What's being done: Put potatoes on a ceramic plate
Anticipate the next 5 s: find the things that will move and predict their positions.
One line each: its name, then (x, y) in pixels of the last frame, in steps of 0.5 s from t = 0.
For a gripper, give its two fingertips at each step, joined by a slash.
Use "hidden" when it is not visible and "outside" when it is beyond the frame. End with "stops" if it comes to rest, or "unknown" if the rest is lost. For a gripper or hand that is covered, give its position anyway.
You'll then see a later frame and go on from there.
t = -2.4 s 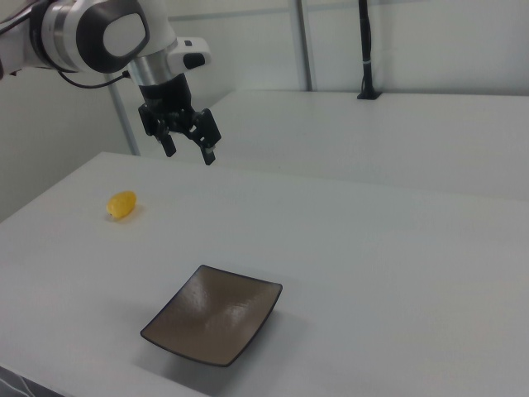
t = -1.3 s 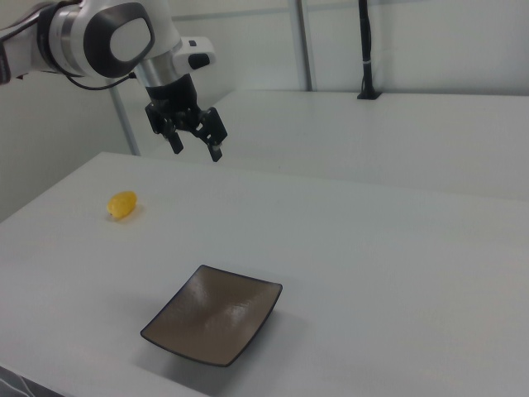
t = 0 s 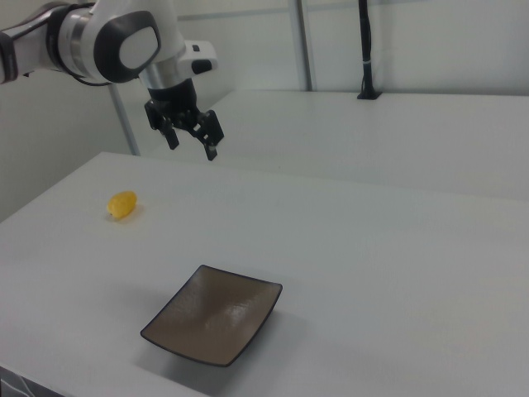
yellow potato: (122, 204) (122, 204) (122, 204) (122, 204) (122, 204) (122, 204) (122, 204) (123, 204) (121, 194) (117, 166) (121, 150)
gripper: (214, 159)/(179, 149) (192, 139)/(159, 131) (182, 132)/(154, 125) (152, 151)/(126, 143) (138, 177)/(114, 169) (132, 189)/(108, 180) (134, 202)/(111, 195) (134, 204)/(113, 198) (131, 203)/(115, 198) (127, 165)/(111, 160) (130, 144)/(115, 138)

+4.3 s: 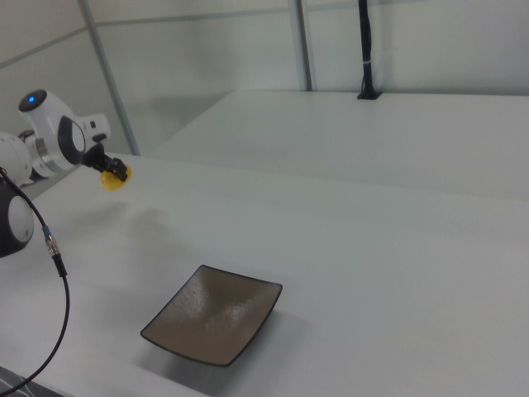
yellow potato: (116, 177) (120, 145) (123, 163) (125, 182) (143, 213) (186, 263) (223, 307) (219, 311) (215, 316) (216, 318) (217, 319)
gripper: (124, 180)/(108, 176) (128, 145)/(113, 140) (128, 138)/(111, 132) (124, 165)/(100, 160) (161, 211)/(136, 204) (220, 272)/(197, 263) (237, 309)/(215, 302) (242, 309)/(208, 298) (208, 229)/(176, 220) (179, 164)/(145, 158) (198, 159)/(165, 151)

